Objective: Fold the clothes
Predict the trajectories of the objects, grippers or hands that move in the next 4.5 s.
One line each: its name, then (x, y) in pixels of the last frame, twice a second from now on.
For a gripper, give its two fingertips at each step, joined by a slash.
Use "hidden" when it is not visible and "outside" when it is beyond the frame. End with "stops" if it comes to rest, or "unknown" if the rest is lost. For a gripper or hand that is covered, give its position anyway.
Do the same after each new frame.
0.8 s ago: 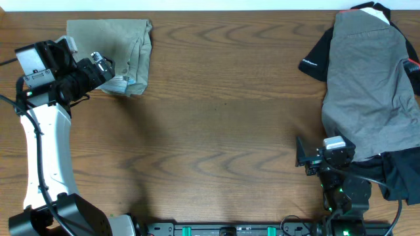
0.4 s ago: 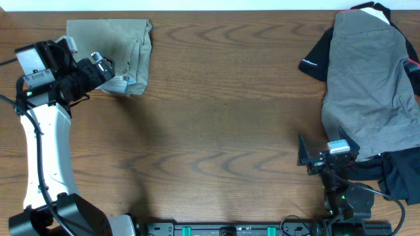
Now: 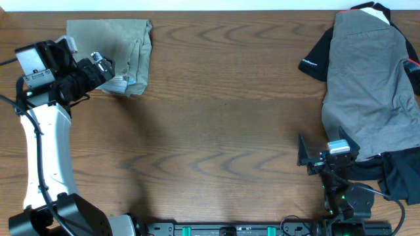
robot's left gripper: (87, 77)/(112, 62) (87, 77)/(112, 62) (87, 75)/(115, 63) (110, 107)/(145, 108) (111, 123)/(148, 125) (113, 130)/(149, 133) (113, 133)/(148, 135) stops

